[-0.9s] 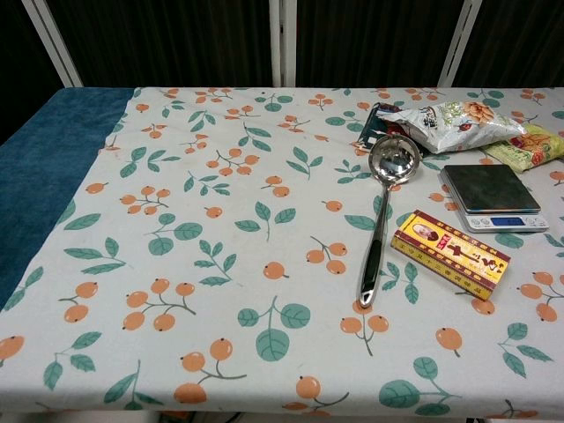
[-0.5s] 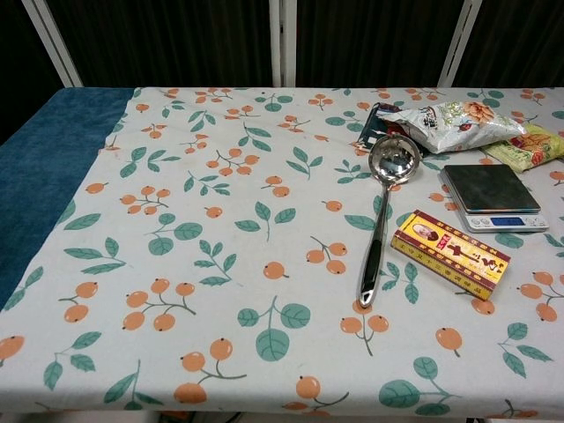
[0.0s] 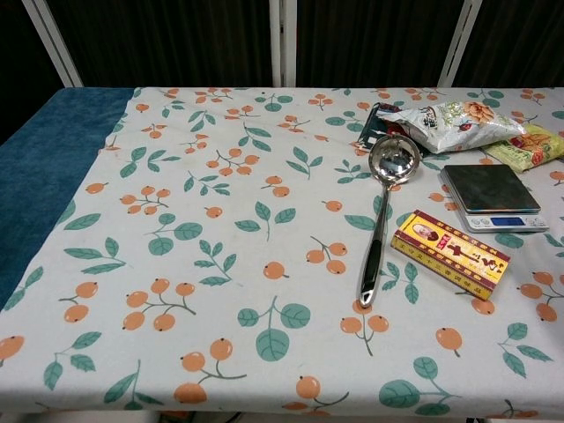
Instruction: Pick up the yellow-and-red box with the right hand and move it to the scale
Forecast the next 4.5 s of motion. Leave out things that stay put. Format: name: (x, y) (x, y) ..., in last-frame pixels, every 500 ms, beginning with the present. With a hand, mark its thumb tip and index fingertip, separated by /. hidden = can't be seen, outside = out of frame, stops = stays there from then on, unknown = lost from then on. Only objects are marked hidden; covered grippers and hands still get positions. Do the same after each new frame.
yellow-and-red box: (450, 255) (450, 255) (447, 253) (442, 252) (438, 250) (460, 215) (524, 152) (511, 163) (499, 173) (493, 177)
right robot hand: outside (533, 282)/(439, 198) (497, 290)/(404, 210) (477, 293)/(387, 214) (470, 293)/(382, 209) (489, 263)/(408, 168) (538, 197)/(486, 108) (525, 205)/(476, 120) (515, 210)/(467, 130) (511, 212)/(464, 134)

